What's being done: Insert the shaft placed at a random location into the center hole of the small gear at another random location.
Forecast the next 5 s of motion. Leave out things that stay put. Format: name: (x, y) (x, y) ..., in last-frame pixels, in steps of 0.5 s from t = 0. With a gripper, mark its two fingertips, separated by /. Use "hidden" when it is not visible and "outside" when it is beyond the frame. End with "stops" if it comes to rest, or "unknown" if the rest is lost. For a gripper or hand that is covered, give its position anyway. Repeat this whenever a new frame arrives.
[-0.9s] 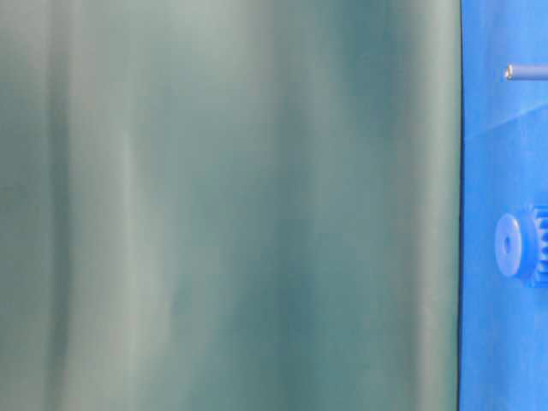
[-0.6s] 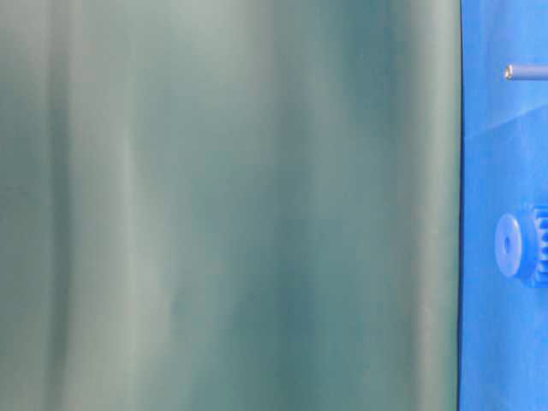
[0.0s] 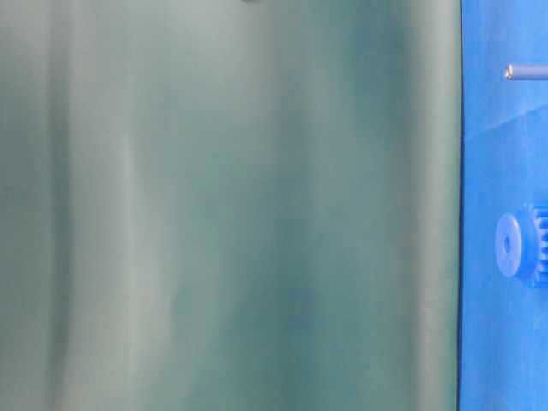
metal shaft: (537, 73) (537, 73) (537, 73) (537, 73) (538, 75) (502, 83) (476, 145) (465, 213) (458, 239) (468, 248) (464, 244)
black robot gripper: outside (445, 53)/(418, 59) (523, 80)/(489, 76) (526, 83)/(511, 82) (519, 86)/(511, 85) (479, 94)/(474, 94) (453, 156)/(449, 155) (444, 224)/(440, 221) (439, 251)/(435, 247) (449, 262)/(445, 258) (444, 258)/(441, 255)

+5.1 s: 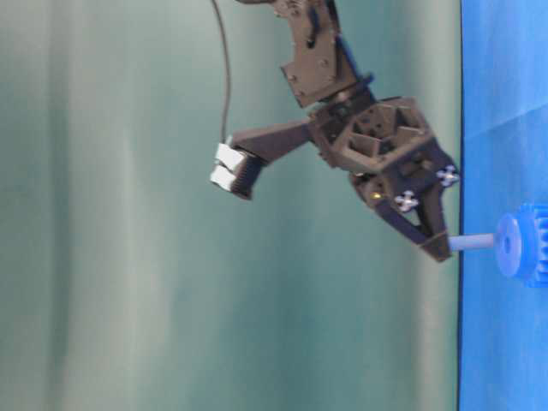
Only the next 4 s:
metal shaft: (462, 242) (455, 248) (490, 247) (502, 247) (519, 244) (526, 243) stops
black robot gripper: (443, 257)/(439, 253) (434, 261)/(431, 258) (470, 260)/(466, 257) (481, 260)/(478, 257) (497, 258)/(494, 255) (507, 263)/(490, 252) (480, 268)/(455, 251) (397, 263)/(379, 248) (405, 243)/(386, 229)

